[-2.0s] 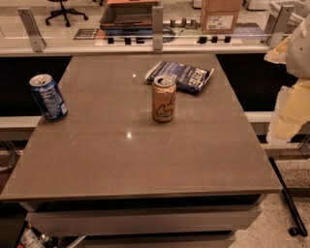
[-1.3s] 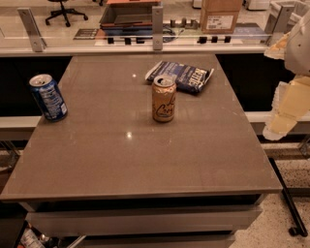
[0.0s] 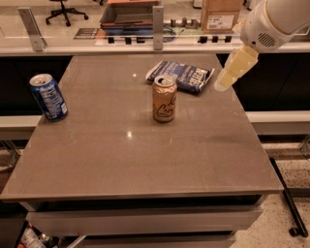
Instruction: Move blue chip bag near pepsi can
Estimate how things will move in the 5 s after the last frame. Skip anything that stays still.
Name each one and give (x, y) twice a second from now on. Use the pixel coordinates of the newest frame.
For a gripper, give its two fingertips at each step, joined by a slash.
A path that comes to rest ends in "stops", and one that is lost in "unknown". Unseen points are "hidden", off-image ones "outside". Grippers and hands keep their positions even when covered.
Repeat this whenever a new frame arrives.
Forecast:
robot gripper with yellow fingers: (219, 88)/(234, 29) (210, 90)/(227, 40) (203, 94)/(219, 51) (196, 100)/(212, 61) (189, 101)/(207, 64) (184, 99)/(202, 65) (183, 94)/(198, 66) (183, 91)/(193, 71) (184, 86)/(188, 77) stops

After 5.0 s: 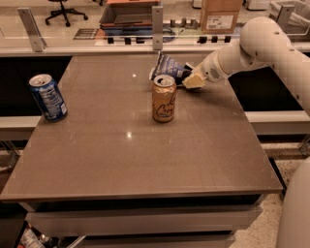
blue chip bag: (176, 73) (176, 73) (176, 73) (175, 68) (172, 55) (167, 44) (156, 41) (137, 48) (121, 58) (108, 71) (95, 84)
robot gripper with yellow fingers: (185, 84)/(187, 78) (185, 84)/(187, 78) (185, 84)/(187, 78) (184, 78)/(187, 73) (183, 62)/(186, 56) (179, 50)/(182, 44) (171, 46)/(174, 40) (154, 52)/(157, 45) (138, 60)/(141, 52) (126, 71)/(128, 64) (113, 83)/(116, 75)

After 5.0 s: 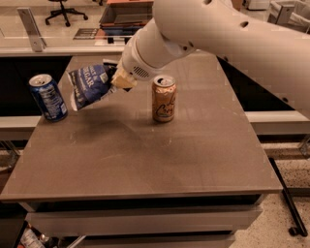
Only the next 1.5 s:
blue chip bag: (95, 84) (95, 85) (95, 86) (111, 107)
robot gripper with yellow fingers: (113, 83)/(116, 75) (112, 84)/(115, 76) (112, 85)/(115, 76) (109, 100)/(118, 62)

